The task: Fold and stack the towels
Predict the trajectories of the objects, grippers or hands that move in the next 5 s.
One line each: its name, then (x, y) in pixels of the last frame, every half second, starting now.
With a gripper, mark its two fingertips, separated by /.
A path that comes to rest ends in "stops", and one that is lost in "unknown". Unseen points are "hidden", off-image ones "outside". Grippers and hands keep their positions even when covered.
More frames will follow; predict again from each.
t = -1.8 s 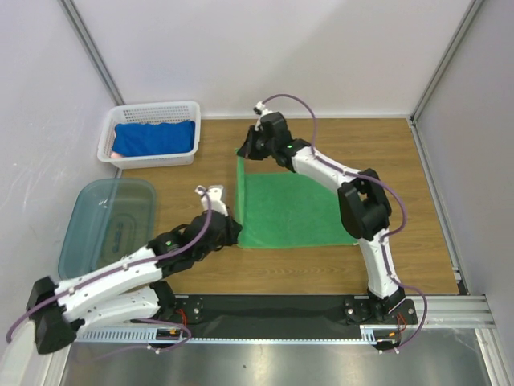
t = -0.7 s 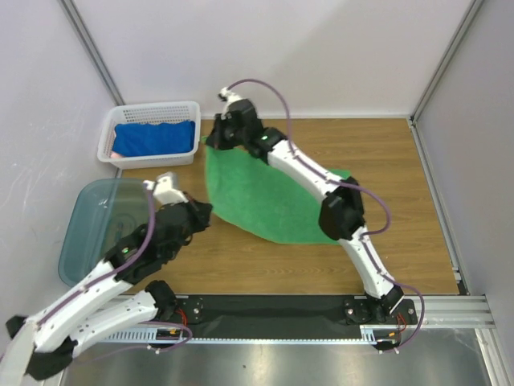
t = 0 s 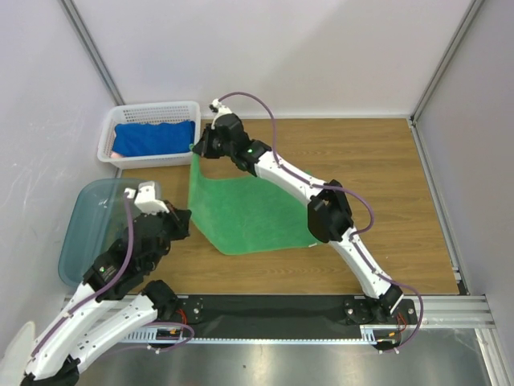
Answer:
green towel: (251, 209) (267, 207) (273, 209) (274, 210) (275, 210) (275, 211) (278, 209) (282, 208) (284, 208) (289, 209) (298, 209)
robot's left gripper: (189, 210)/(189, 210) (236, 210)/(236, 210) (278, 219)/(278, 219) (285, 221)/(285, 221) (295, 216)/(295, 216) (299, 226)/(299, 226) (310, 231)/(310, 231) (310, 228)/(310, 228) (310, 223)/(310, 223) (318, 229)/(318, 229) (328, 235)/(328, 235)
robot's right gripper: (195, 149)/(195, 149) (253, 145)/(253, 145) (267, 153)/(267, 153) (271, 152)/(271, 152) (275, 152)/(275, 152) (289, 160)/(289, 160) (299, 164)/(299, 164) (303, 162)/(303, 162) (307, 161)/(307, 161) (317, 168)/(317, 168) (330, 173)/(330, 173)

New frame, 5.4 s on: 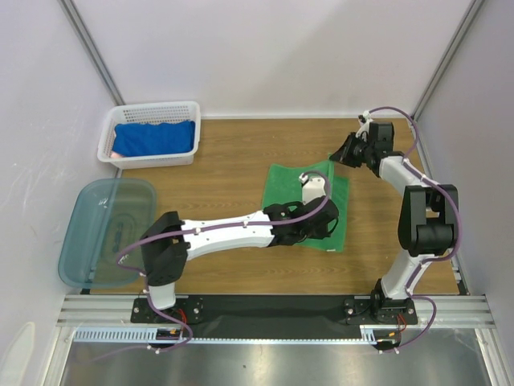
robot's left gripper: (326, 227)/(326, 227) (326, 219)/(326, 219) (332, 222)/(332, 222) (339, 233)/(339, 233) (334, 240)/(349, 243) (291, 219)/(319, 219) (248, 226)/(267, 222) (260, 223)/(271, 221) (286, 223)/(286, 223) (270, 216)/(270, 216) (265, 202)/(265, 202)
robot's right gripper: (332, 158)/(332, 158) (332, 156)/(332, 156) (338, 155)/(338, 155) (341, 169)/(341, 169) (343, 172)/(353, 177) (347, 164)/(362, 171) (344, 202)/(353, 208) (345, 210)/(347, 211) (344, 205)/(344, 205) (346, 214)/(346, 214) (339, 230)/(339, 230)

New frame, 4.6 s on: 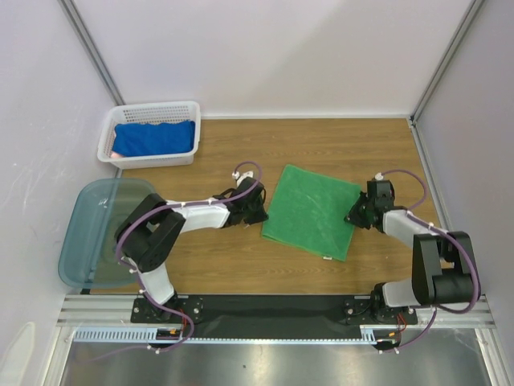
green towel: (312, 212) (309, 211) (310, 209) (310, 209) (304, 206) (303, 204) (301, 204) (302, 205) (300, 205) stops
robot's left gripper: (266, 217)/(266, 217) (265, 198)/(265, 198) (260, 183)/(261, 183) (271, 209)/(271, 209) (263, 197)/(263, 197) (264, 184)/(264, 184) (259, 184)/(260, 184) (277, 217)/(277, 217) (266, 223)/(266, 223) (267, 200)/(268, 200) (256, 175)/(256, 175)
robot's right gripper: (346, 219)/(346, 219) (332, 235)/(332, 235) (319, 219)/(319, 219) (347, 196)/(347, 196) (347, 217)/(347, 217) (336, 231)/(336, 231) (334, 203)/(334, 203) (323, 169)/(323, 169) (326, 170)/(326, 170) (324, 163)/(324, 163) (328, 181)/(328, 181)

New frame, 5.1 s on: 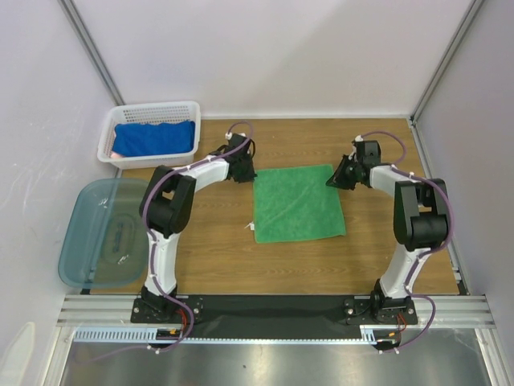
robot's left gripper: (253, 179)/(253, 179) (251, 171)/(251, 171) (237, 193)/(255, 187) (245, 233)/(263, 225) (253, 233)/(267, 226) (256, 234)/(259, 232) (243, 233)/(246, 232) (238, 188)/(253, 184) (245, 164)/(259, 157) (247, 170)/(256, 164) (250, 169)/(259, 164)
robot's right gripper: (328, 183)/(328, 183) (327, 183)/(327, 183) (330, 186)/(336, 190) (337, 216)/(353, 227) (339, 216)/(353, 227) (338, 218)/(346, 224) (344, 225)/(346, 227) (345, 179)/(360, 189) (332, 152)/(343, 159) (330, 158)/(337, 163) (330, 162)/(336, 166)

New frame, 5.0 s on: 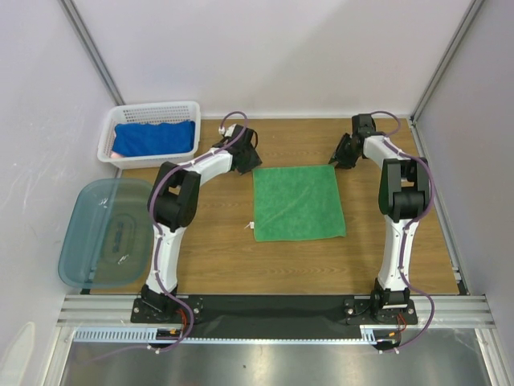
green towel: (298, 203) (298, 203) (297, 202) (298, 206) (297, 212) (296, 218) (296, 222) (296, 222) (296, 217) (262, 176) (227, 145)
robot's left gripper: (250, 169)/(259, 164) (255, 168)/(255, 168) (254, 164)/(254, 164) (256, 188)/(256, 188) (251, 216)/(251, 216) (251, 231)/(251, 231) (239, 219)/(261, 222) (244, 222)/(262, 221) (263, 208)/(263, 208) (242, 157)/(242, 157) (203, 112)/(203, 112)
robot's right gripper: (330, 163)/(336, 166) (332, 167)/(332, 167) (336, 158)/(336, 158) (343, 184)/(343, 184) (348, 211)/(348, 211) (348, 225)/(348, 225) (338, 207)/(354, 215) (332, 212)/(345, 218) (338, 189)/(355, 198) (355, 160)/(376, 175) (338, 178)/(358, 193)

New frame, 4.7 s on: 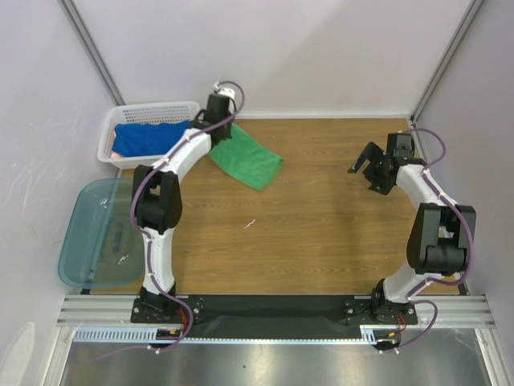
green towel: (244, 156) (212, 135) (191, 131) (171, 133) (162, 136) (159, 136) stops
robot's left gripper: (222, 132)/(222, 132) (189, 114)/(189, 114) (162, 119)/(162, 119) (138, 131)/(138, 131) (128, 135)/(128, 135) (118, 130)/(118, 130) (113, 131)/(134, 127) (145, 116)/(167, 112) (169, 140)/(187, 130) (180, 129)/(198, 120) (195, 126)/(214, 118)
robot's right gripper: (349, 171)/(369, 186) (334, 171)/(354, 184) (332, 171)/(352, 184) (326, 177)/(347, 189) (321, 174)/(343, 186) (319, 175)/(340, 186) (318, 176)/(340, 187) (324, 171)/(345, 183) stops

